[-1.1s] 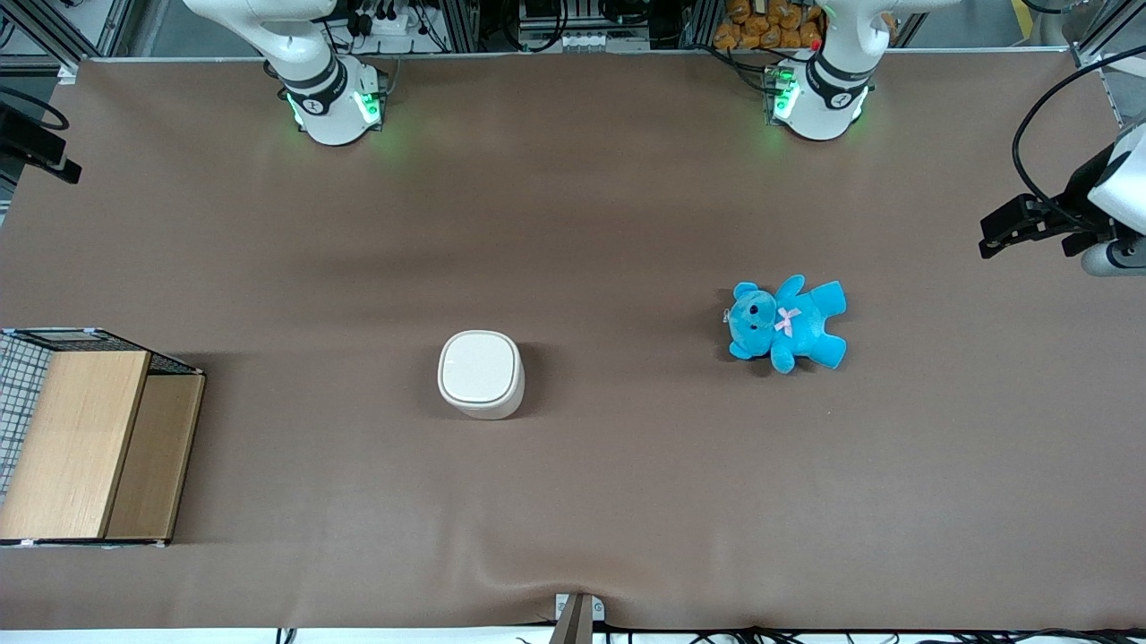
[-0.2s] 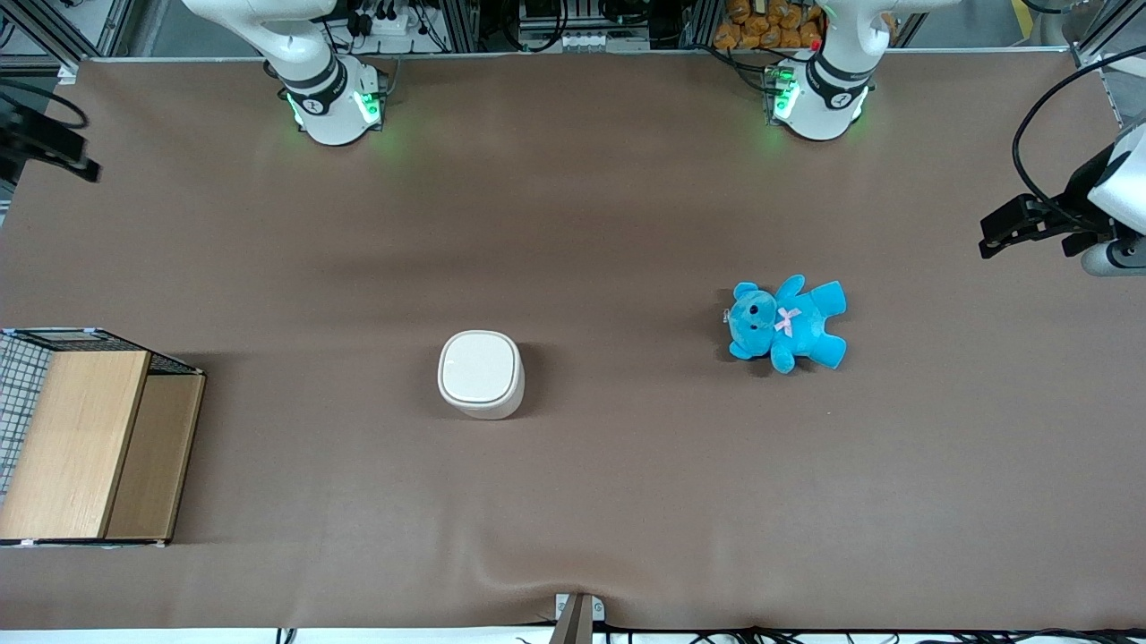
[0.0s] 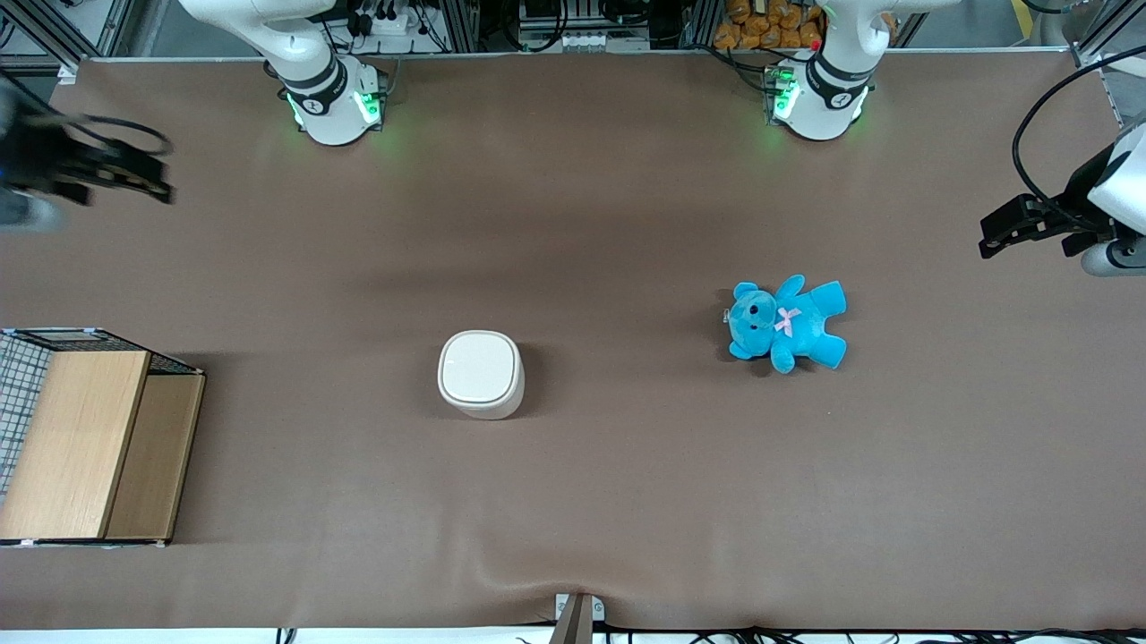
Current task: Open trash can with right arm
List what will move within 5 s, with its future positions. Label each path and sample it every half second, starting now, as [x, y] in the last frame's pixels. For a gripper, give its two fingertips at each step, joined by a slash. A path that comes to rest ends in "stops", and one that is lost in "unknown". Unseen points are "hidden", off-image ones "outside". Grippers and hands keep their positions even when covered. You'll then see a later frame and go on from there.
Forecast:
gripper: [92, 198]/[167, 196] [260, 251]/[281, 250] [377, 307]/[377, 307] [433, 336]/[433, 336] [445, 359]/[446, 359] [452, 363]/[452, 363] [454, 363]/[454, 363] [454, 363]/[454, 363] [448, 356]/[448, 356] [359, 361]/[393, 365] [213, 345]/[277, 351]

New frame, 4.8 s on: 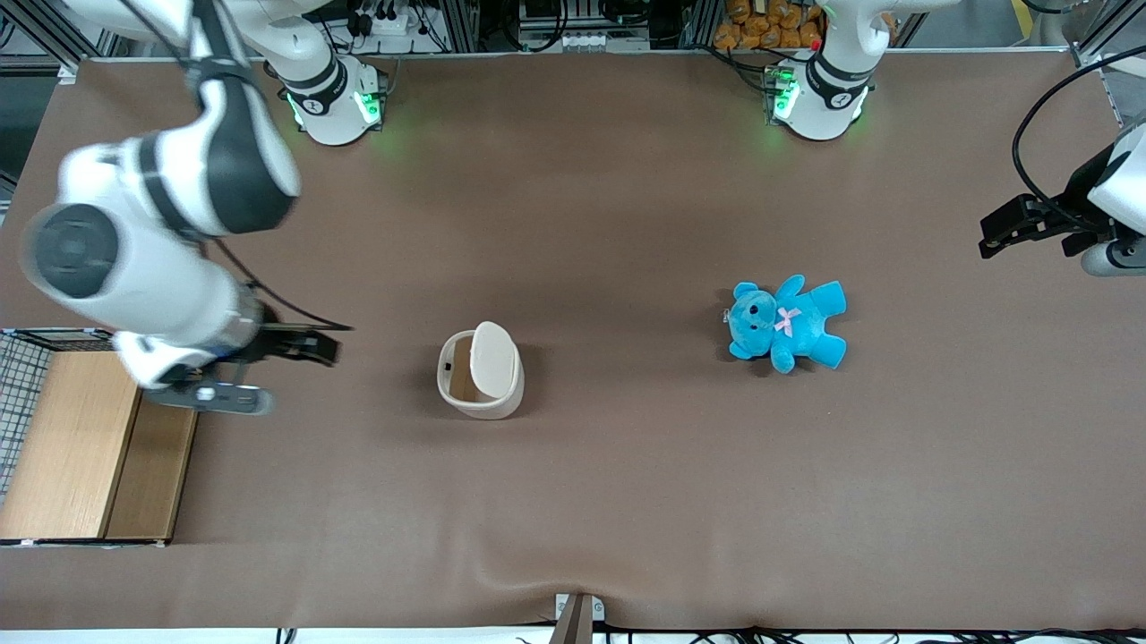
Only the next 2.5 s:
gripper: [270, 354]/[329, 360] [124, 316]/[191, 319] [22, 223]/[95, 227] [53, 190]/[127, 194] [21, 184]/[99, 193] [12, 182]/[89, 192]

